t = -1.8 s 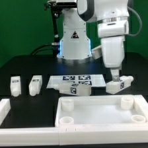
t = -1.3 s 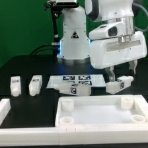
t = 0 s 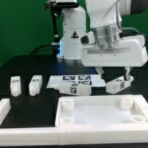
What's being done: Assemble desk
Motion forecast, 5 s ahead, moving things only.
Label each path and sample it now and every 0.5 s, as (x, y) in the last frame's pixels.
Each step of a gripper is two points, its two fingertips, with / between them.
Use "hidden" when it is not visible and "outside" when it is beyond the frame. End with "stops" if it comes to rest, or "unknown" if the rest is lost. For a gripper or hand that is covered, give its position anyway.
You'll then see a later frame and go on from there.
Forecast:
white desk leg with tags: (119, 85) (119, 85) (119, 85) (120, 85) (121, 83) (122, 84) (122, 84) (121, 81) (119, 71) (117, 60) (118, 60)
gripper: (106, 79)/(125, 80) (104, 80)/(122, 82) (105, 80)/(121, 82) (107, 82)/(124, 83) (105, 82)/(121, 85) (105, 82)/(121, 84) (107, 83)/(122, 87) (111, 84)/(117, 86) (110, 71)/(117, 71) (108, 68)/(117, 67) (110, 54)/(121, 52)

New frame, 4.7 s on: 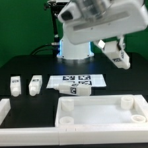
white desk leg with tags: (117, 55) (121, 60) (128, 61) (132, 65) (136, 68) (138, 72) (138, 77) (139, 82) (140, 88) (140, 93) (140, 96)
gripper: (108, 53)/(118, 51) (111, 55)/(121, 52) (120, 50)/(132, 48) (126, 51)/(138, 49) (128, 53)/(141, 51) (133, 57)/(145, 56) (132, 62)/(144, 60) (133, 69)/(145, 67) (136, 76)/outside (135, 80)/(147, 78) (135, 83)/(147, 81)

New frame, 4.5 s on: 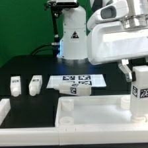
white desk leg with tags: (140, 93) (140, 96) (139, 96) (137, 96) (137, 96) (140, 96) (139, 96) stops
gripper: (135, 80)/(147, 78) (135, 83)/(147, 81) (129, 84)/outside (123, 83)/outside (126, 83)/outside (134, 81)/(147, 80) (135, 79)/(147, 81) (137, 78)/(146, 82) (131, 75)/outside (125, 79)/outside (127, 81)/outside

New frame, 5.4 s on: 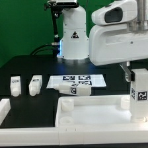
gripper: (134, 80)/(147, 78) (133, 79)/(146, 80) (133, 79)/(142, 82) (140, 78)/(146, 82) (131, 76)/outside (126, 81)/outside (134, 81)/outside (132, 79)/(140, 82) (137, 78)/(140, 82) (131, 78)/(145, 83) (126, 80)/outside

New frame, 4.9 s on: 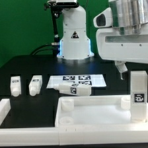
gripper: (128, 79)/outside (127, 82)/outside (136, 82)/outside (145, 82)/outside (137, 79)/outside (132, 81)/outside (134, 85)/outside (137, 85)/outside (138, 84)/outside (140, 84)/(146, 86) (129, 83)/outside

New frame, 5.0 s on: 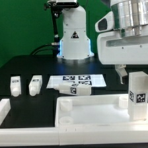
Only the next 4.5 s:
gripper: (129, 83)/outside (124, 84)/outside (128, 85)/outside (133, 86)/(146, 86) (136, 85)/(146, 88) (143, 85)/(147, 89) outside/(147, 90) (135, 81)/outside (131, 81)/outside (134, 83)/outside

